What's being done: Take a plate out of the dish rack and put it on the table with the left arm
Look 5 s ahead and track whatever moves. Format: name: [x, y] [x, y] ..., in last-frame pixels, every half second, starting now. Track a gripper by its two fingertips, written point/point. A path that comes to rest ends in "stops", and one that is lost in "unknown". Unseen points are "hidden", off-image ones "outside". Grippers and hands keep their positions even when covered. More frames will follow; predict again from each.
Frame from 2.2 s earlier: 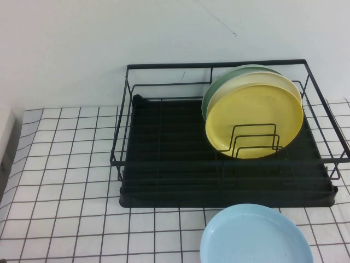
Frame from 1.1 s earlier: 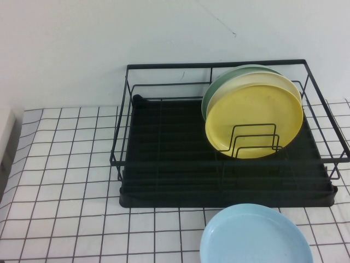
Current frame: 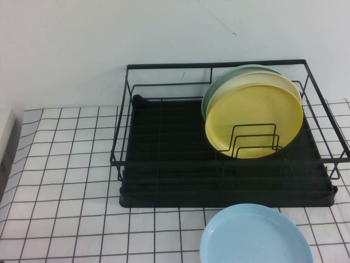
robot's left gripper: outside outside outside outside [46, 228]/[46, 228] [77, 170]/[77, 170] [133, 130]/[133, 130] [170, 143]/[170, 143] [169, 146]/[169, 146] [163, 129]/[175, 146] [205, 108]/[211, 126]

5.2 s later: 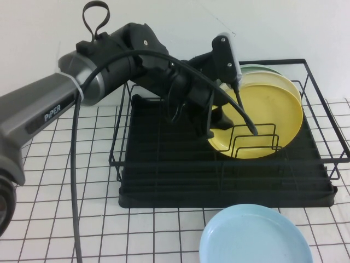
yellow plate: [254, 121] [254, 121] [254, 121] [254, 121] [255, 121] [256, 121] [256, 123] [254, 129] [251, 135] [247, 162] [242, 249]
robot's left gripper: [219, 92]/[225, 111] [221, 60]/[230, 79] [226, 63]/[235, 81] [228, 76]/[235, 94] [245, 45]/[251, 67] [244, 69]/[250, 88] [237, 79]/[243, 97] [237, 81]/[239, 86] [249, 28]/[251, 33] [220, 108]/[224, 112] [237, 198]/[242, 201]

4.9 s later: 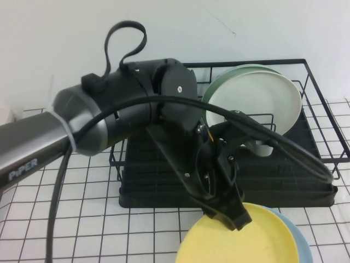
yellow plate: [237, 253] [263, 237] [258, 241] [258, 243] [261, 246] [259, 249] stops
robot's left gripper: [234, 205]/[238, 209] [249, 189]/[253, 191] [245, 197]/[249, 199] [234, 190]/[258, 204] [237, 180]/[255, 192] [240, 160]/[240, 160] [184, 181]/[184, 181] [152, 176]/[152, 176] outside outside outside

